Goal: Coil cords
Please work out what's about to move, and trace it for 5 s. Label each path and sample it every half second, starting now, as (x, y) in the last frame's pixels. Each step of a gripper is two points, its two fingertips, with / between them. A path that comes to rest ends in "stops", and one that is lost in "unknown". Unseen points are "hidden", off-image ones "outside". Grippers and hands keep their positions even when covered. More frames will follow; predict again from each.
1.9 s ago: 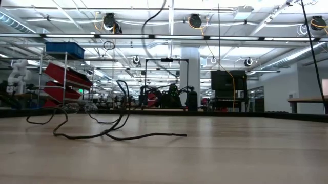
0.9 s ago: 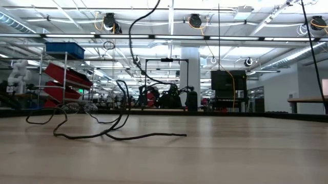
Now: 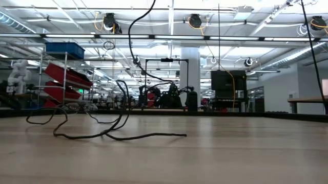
black cord: (113, 99) (113, 99) (111, 98) (111, 98) (112, 99) (111, 98) (110, 97) (108, 96) (105, 96) (104, 98) (104, 99)

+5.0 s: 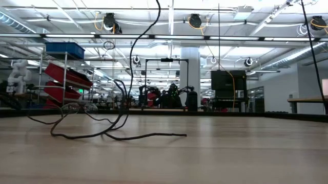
black cord: (104, 99) (109, 97) (88, 99) (81, 99) (83, 98) (85, 99) (87, 99) (91, 99) (96, 98) (99, 98) (98, 100)

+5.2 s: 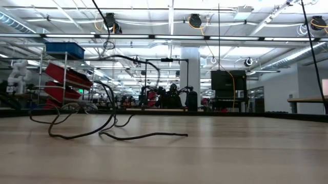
black cord: (98, 100) (100, 101) (96, 104) (99, 106) (93, 105) (89, 104) (87, 103) (86, 103) (85, 103) (84, 103) (88, 103)
right gripper: outside outside (106, 9)/(108, 12) (134, 34)/(137, 38) outside outside outside outside outside outside outside

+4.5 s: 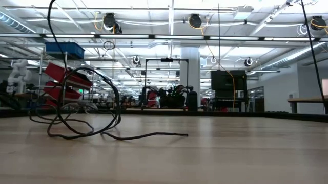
black cord: (84, 103) (88, 103) (93, 102) (96, 102) (97, 102) (98, 102) (95, 105) (90, 106) (88, 105) (88, 102) (87, 101)

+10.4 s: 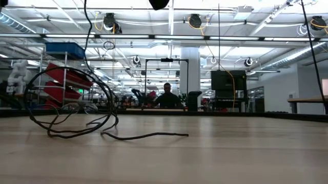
black cord: (83, 101) (81, 101) (83, 101) (85, 102) (85, 104) (79, 111) (77, 113) (75, 111) stops

